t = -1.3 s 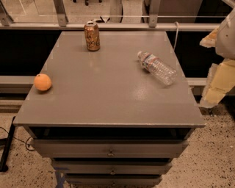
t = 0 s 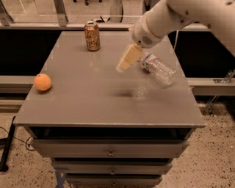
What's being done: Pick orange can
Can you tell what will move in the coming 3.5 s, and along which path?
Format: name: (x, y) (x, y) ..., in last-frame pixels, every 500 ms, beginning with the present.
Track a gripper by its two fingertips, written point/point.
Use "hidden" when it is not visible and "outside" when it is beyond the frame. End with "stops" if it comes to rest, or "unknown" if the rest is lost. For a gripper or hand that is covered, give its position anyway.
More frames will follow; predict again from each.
robot gripper: (119, 70)/(130, 29) (118, 68)/(130, 29) (113, 64)/(128, 30) (105, 57)/(123, 30) (95, 47)/(116, 25) (91, 42)/(108, 25) (86, 38)/(100, 25) (83, 36)/(93, 26)

